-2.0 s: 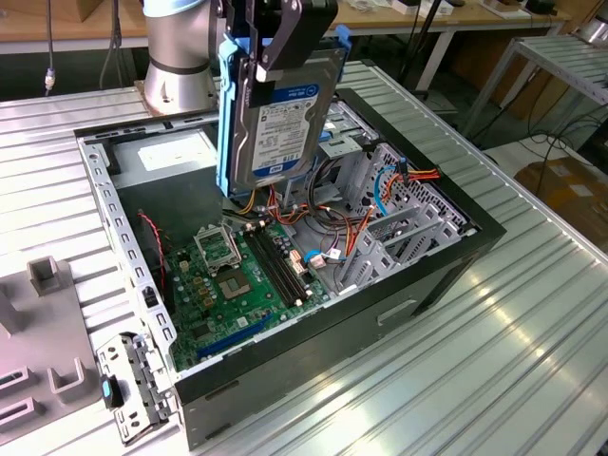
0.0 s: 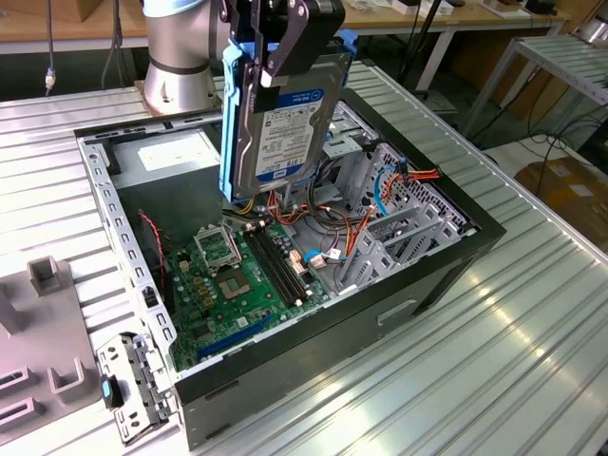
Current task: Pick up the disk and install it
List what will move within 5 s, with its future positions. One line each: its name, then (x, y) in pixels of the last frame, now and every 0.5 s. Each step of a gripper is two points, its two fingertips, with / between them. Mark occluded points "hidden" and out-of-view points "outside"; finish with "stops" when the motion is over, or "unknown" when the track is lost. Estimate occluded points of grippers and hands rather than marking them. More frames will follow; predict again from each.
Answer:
hard disk in blue caddy: (282, 118) (289, 124) (297, 131) (306, 132) (319, 131) (339, 128) (353, 132) (367, 141) (379, 145) (394, 147) (403, 146)
gripper: (252, 90)/(267, 108) (257, 97)/(273, 116) (265, 104)/(282, 124) (274, 106)/(291, 125) (292, 104)/(309, 122) (314, 100)/(331, 118) (329, 103)/(347, 121) (344, 115)/(363, 134) (358, 121)/(377, 139) (375, 121)/(394, 139) (388, 121)/(407, 139)

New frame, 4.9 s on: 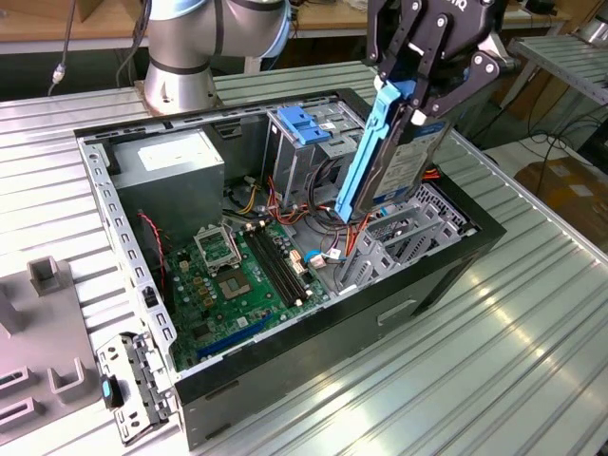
hard disk in blue caddy: (402, 146) (406, 147) (411, 148) (415, 149) (418, 149) (419, 149) (424, 150) (427, 151) (427, 155) (427, 158) (427, 161)
gripper: (385, 121)/(404, 139) (396, 124)/(415, 142) (403, 126)/(422, 144) (404, 126)/(424, 144) (406, 126)/(425, 144) (407, 126)/(426, 144) (411, 126)/(430, 143) (416, 128)/(434, 145) (419, 131)/(437, 148) (420, 135)/(439, 151) (420, 138)/(438, 155)

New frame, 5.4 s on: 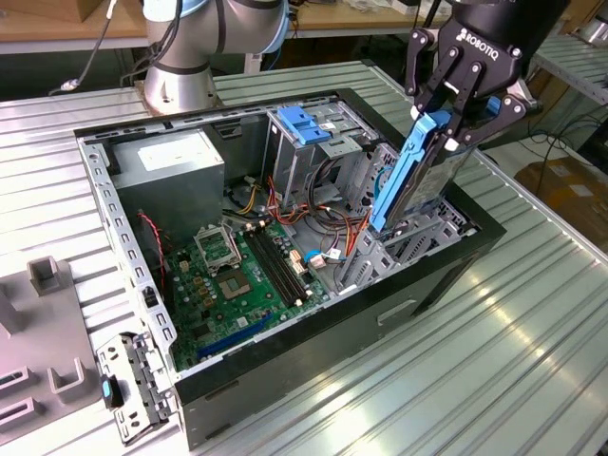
hard disk in blue caddy: (427, 163) (427, 165) (426, 167) (425, 169) (425, 171) (424, 172) (424, 174) (423, 175) stops
gripper: (419, 142)/(436, 158) (418, 144)/(436, 160) (418, 147)/(436, 164) (418, 150)/(435, 166) (417, 152)/(434, 168) (417, 153)/(434, 170) (416, 155)/(432, 171) (415, 157)/(432, 173) stops

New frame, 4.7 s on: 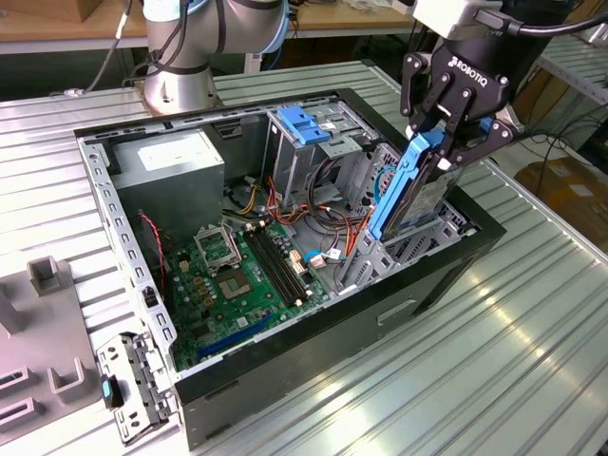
hard disk in blue caddy: (421, 178) (420, 178) (420, 179) (420, 179) (418, 181) (417, 184) (414, 188) (410, 198) (404, 211) (398, 225) (392, 238)
gripper: (413, 160)/(430, 176) (413, 161)/(429, 177) (413, 161)/(429, 178) (413, 161)/(429, 178) (412, 162)/(429, 178) (410, 168)/(426, 184) (408, 174)/(424, 190) (407, 176)/(423, 192) (404, 177)/(423, 197) (401, 183)/(420, 203) (413, 194)/(419, 200)

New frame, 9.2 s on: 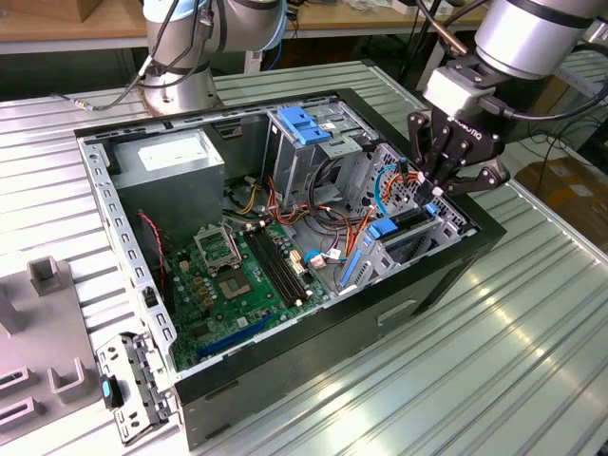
gripper: (425, 198)/(425, 198) (426, 198)/(426, 198) (431, 196)/(432, 196) (437, 193)/(437, 193) (438, 191)/(439, 192) (441, 188)/(441, 188) (441, 184)/(441, 184) (441, 180)/(442, 181) (440, 176)/(441, 176) (439, 170)/(440, 171) (438, 168)/(438, 168)

